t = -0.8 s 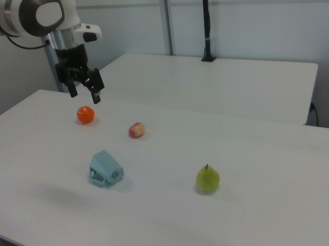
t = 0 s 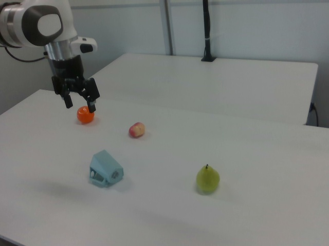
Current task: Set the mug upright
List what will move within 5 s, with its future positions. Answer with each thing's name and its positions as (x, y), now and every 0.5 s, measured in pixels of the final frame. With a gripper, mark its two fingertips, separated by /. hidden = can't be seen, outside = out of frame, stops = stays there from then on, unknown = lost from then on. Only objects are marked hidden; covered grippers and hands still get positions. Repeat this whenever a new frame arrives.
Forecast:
light blue mug: (106, 169) (106, 169) (107, 169) (107, 170) (106, 170) (103, 167) (99, 163) (94, 154) (90, 147) (90, 145) (91, 143)
black robot gripper: (69, 107)/(93, 112) (78, 134)/(95, 131) (85, 145)/(101, 141) (92, 154)/(107, 150) (97, 160)/(111, 157) (96, 158)/(108, 157) (96, 155)/(106, 157) (93, 147)/(102, 149) (91, 139)/(100, 141) (88, 127)/(103, 130) (85, 116)/(106, 119)

